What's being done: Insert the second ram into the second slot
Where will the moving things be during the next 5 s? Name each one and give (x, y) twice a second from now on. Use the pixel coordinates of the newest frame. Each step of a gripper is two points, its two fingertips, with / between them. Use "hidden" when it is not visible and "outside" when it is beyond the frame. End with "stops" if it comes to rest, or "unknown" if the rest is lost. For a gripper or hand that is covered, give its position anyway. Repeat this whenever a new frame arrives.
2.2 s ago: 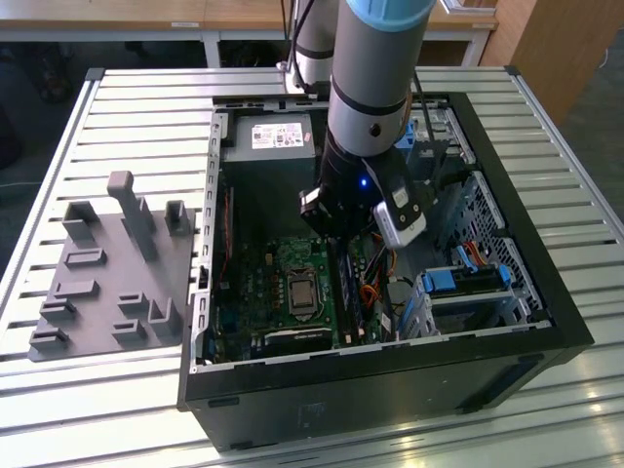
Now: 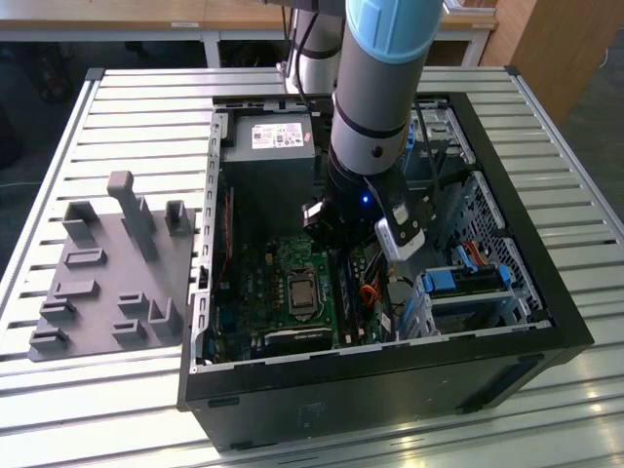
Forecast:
dark RAM stick: (341, 274) (343, 275) (344, 277) (344, 279) (344, 281) (344, 282) stops
black robot gripper: (337, 269)/(344, 269) (339, 270)/(346, 270) (340, 272)/(347, 272) (341, 274)/(348, 274) (341, 276)/(347, 276) (341, 277)/(347, 277) stops

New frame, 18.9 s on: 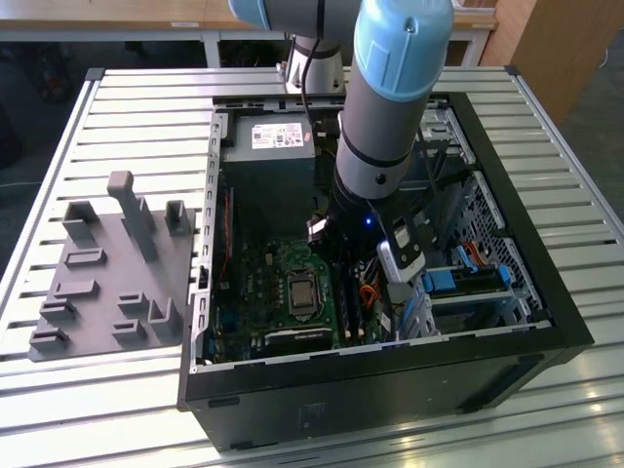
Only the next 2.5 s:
black robot gripper: (339, 285)/(344, 285) (341, 282)/(345, 282) (341, 278)/(346, 278) (342, 274)/(347, 274) (343, 270)/(348, 270) (344, 266)/(349, 266)

